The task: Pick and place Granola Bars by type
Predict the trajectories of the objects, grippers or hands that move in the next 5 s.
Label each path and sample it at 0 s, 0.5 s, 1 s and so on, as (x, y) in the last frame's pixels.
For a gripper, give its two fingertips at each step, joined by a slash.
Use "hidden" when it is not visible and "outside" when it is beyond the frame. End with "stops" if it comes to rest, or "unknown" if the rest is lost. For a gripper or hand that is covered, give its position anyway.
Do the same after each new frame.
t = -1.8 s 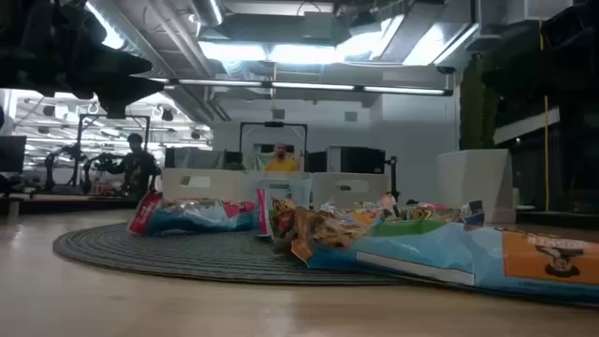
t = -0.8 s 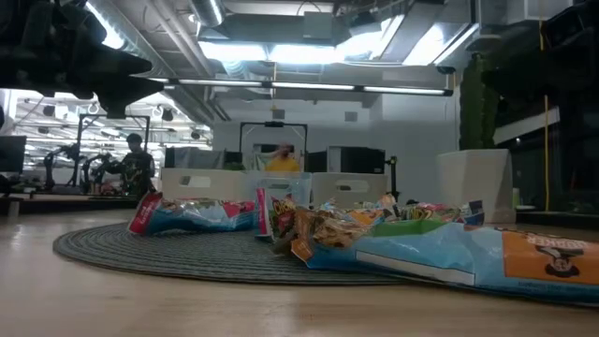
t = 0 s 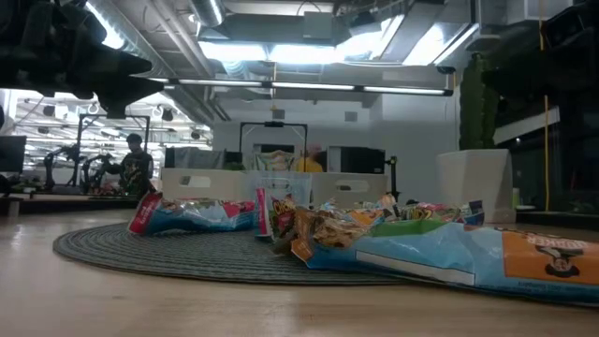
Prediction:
blue and orange granola bar: (459, 255) (459, 255) (459, 255) (459, 255) (459, 255) (459, 255) (459, 255) (459, 255) (452, 255) (438, 256) (438, 256)
robot's left gripper: (164, 87)/(152, 69) (164, 87)/(152, 69) (164, 86)/(153, 68) (167, 64)/(163, 44) outside outside (182, 163)/(185, 164) (184, 202)/(182, 201) (185, 218)/(185, 221) (260, 89)/(261, 88) outside
robot's right gripper: (507, 59)/(483, 74) (507, 59)/(483, 74) (507, 57)/(483, 73) (507, 51)/(483, 68) (508, 26)/(484, 46) (513, 1)/(487, 23) (513, 2)/(487, 24) (498, 13)/(478, 36) (497, 17)/(477, 40) stops

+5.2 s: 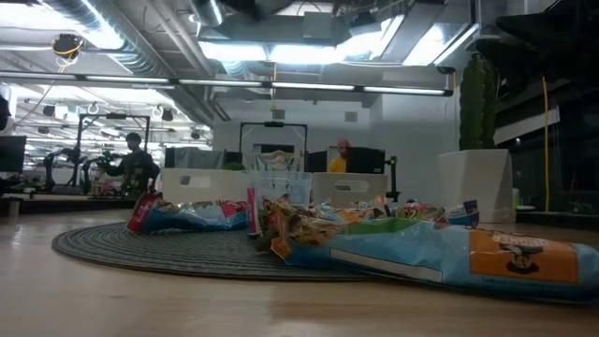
light blue granola bar: hidden (223, 129) (215, 146) hidden hidden hidden hidden hidden hidden hidden hidden
blue and orange granola bar: (438, 256) (438, 256) (438, 256) (438, 256) (438, 256) (438, 256) (438, 256) (438, 256) (445, 256) (456, 256) (467, 256)
robot's left gripper: (254, 24)/(255, 23) (223, 88)/(224, 88) (201, 151)/(204, 151) (221, 124)/(232, 117) outside (226, 10)/outside (201, 137)/(212, 126) (208, 221)/(223, 217) (197, 226)/(200, 225) (233, 101)/(234, 100) outside
robot's right gripper: (497, 18)/(477, 41) (496, 19)/(477, 41) (496, 21)/(477, 43) (496, 21)/(477, 43) (496, 21)/(476, 43) (491, 25)/(474, 47) (491, 27)/(473, 48) (489, 39)/(472, 59) stops

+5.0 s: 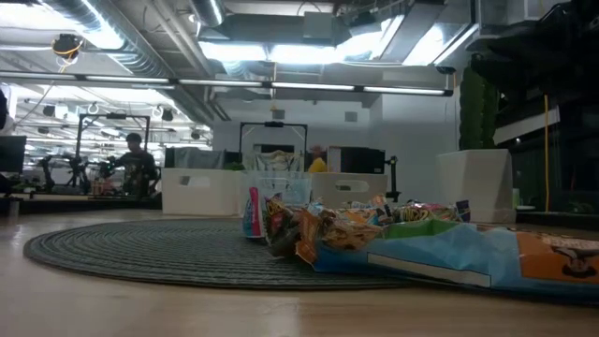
blue and red granola bar: hidden hidden (220, 124) (211, 155) hidden hidden hidden hidden hidden hidden hidden
robot's left gripper: outside (242, 15)/(242, 15) (222, 145)/(223, 145) (211, 152)/(218, 151) (265, 41)/(270, 28) outside outside (274, 146)/(294, 144) (266, 186)/(305, 186) (254, 215)/(301, 224) (269, 222)/(274, 223)
robot's right gripper: (488, 42)/(471, 62) (487, 43)/(471, 62) (487, 44)/(471, 64) (487, 44)/(471, 64) (487, 44)/(471, 63) (487, 44)/(471, 63) (487, 45)/(471, 64) (487, 64)/(471, 82) stops

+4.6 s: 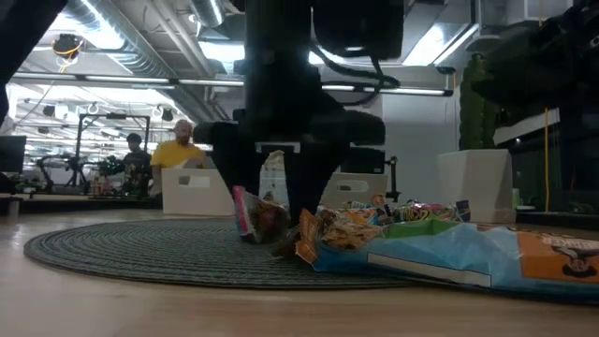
blue and pink granola bar: (261, 216) hidden hidden hidden (243, 23) (220, 113) (213, 136) hidden hidden hidden hidden
robot's left gripper: (252, 221)/(297, 232) (277, 203)/(279, 203) outside outside (240, 21)/(240, 21) (222, 129)/(222, 129) (210, 137)/(216, 137) (265, 66)/(275, 52) outside (308, 64)/(324, 49) (301, 162)/(326, 159)

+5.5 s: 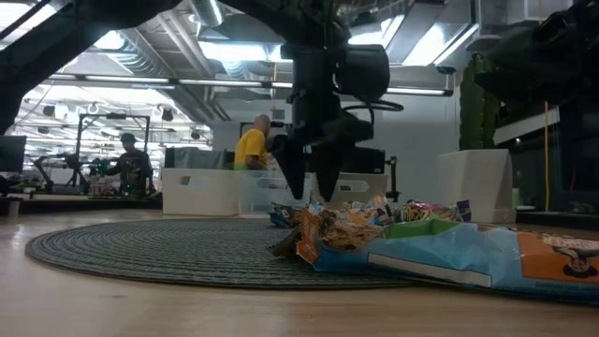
blue and navy granola bar: (303, 215) (299, 215) (304, 168) hidden hidden hidden hidden hidden hidden hidden (343, 124)
robot's left gripper: (298, 197)/(322, 199) (304, 217)/(321, 218) (336, 127)/(337, 126) outside outside outside outside outside outside outside outside
robot's right gripper: (494, 57)/(475, 75) (494, 55)/(475, 74) (494, 50)/(475, 70) outside/(481, 16) outside outside outside outside outside (349, 12)/(349, 14) (335, 143)/(335, 144)

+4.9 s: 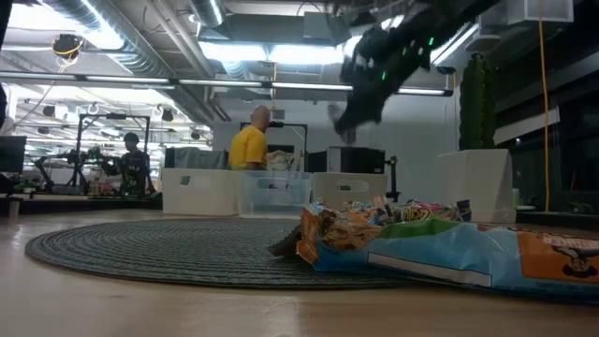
blue and navy granola bar: (431, 215) (431, 215) (431, 215) (431, 215) (431, 215) (426, 215) (413, 199) (384, 36) hidden hidden (350, 70)
robot's right gripper: (335, 128)/(336, 129) (335, 150)/(339, 153) (366, 129)/(365, 138) (424, 135)/(412, 143) (438, 178)/(422, 183) (453, 237)/(438, 235) (426, 209)/(424, 209) (403, 41)/(403, 44) outside outside (359, 63)/(360, 64)

